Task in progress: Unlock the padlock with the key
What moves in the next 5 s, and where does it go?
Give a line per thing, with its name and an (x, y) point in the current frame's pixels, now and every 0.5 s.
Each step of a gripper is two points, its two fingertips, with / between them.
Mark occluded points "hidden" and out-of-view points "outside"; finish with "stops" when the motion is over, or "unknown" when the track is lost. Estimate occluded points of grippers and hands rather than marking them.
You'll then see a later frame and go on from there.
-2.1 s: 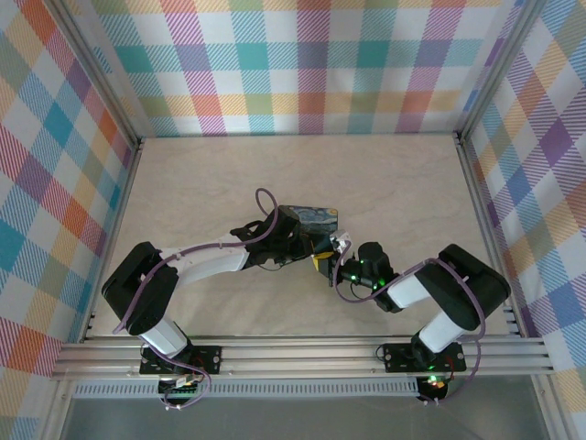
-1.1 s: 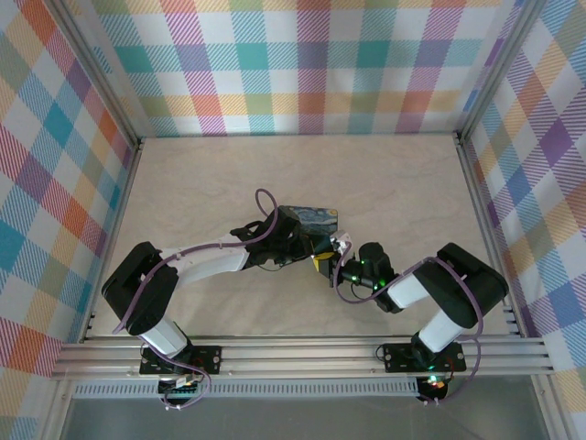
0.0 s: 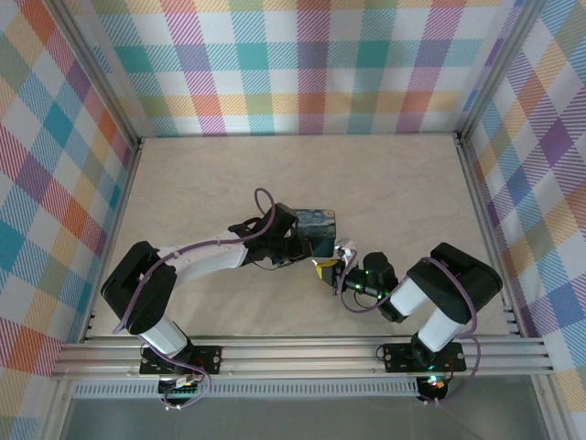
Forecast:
robot's right gripper: (318, 266)/(318, 266) (316, 265)/(317, 265) (315, 265)/(315, 265) (315, 263)/(315, 263) (314, 262)/(314, 262) (313, 260)/(313, 260) (308, 258)/(308, 258) stops

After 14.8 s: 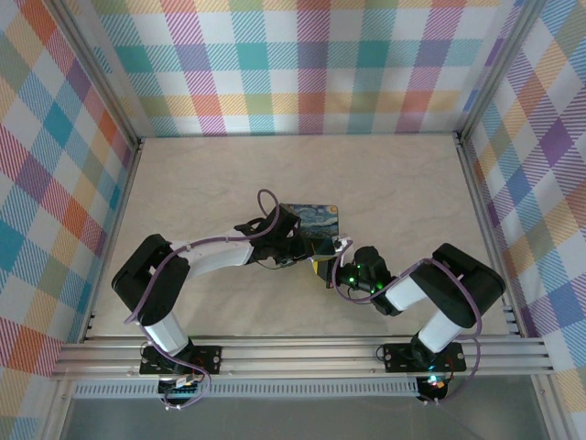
Starry Night tin box: (309, 230) (310, 228) (311, 225) (312, 225) (314, 222) (316, 220) stops
small silver key: (311, 259) (313, 259) (315, 258) (316, 258) (319, 256) (322, 254) (322, 252) (320, 251) (321, 250) (321, 250) (317, 252)
robot's left gripper: (306, 256)/(311, 254) (309, 253)/(313, 251) (311, 253)/(315, 251) (311, 255)/(315, 253) (315, 253)/(319, 251) (317, 251)/(321, 249) (317, 249)/(321, 247) (316, 248)/(320, 246) (317, 248)/(320, 246) (317, 248)/(321, 246) (312, 250)/(319, 246)
robot's right gripper: (314, 263)/(314, 263) (315, 260)/(316, 260) (318, 261)/(318, 261) (318, 262)/(318, 262) (320, 260)/(321, 260) (322, 258)/(322, 258) (322, 255)/(322, 255) (321, 254)/(322, 254) (322, 253)/(322, 253) (322, 254)/(322, 254) (318, 256)/(318, 256)

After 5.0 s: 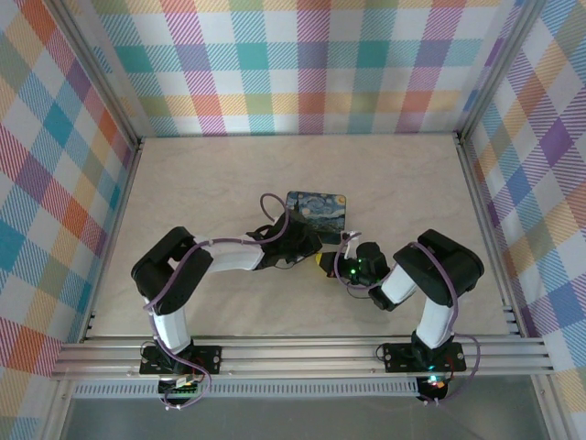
robot's left gripper: (312, 250)/(318, 246) (302, 256)/(315, 249) (296, 249)/(311, 239) (290, 252)/(303, 243) (299, 248)/(311, 240) (301, 249)/(312, 242) (302, 251)/(311, 246) (303, 249)/(310, 245) (306, 248)/(311, 245) (309, 247)/(314, 245) (311, 246)/(316, 243)

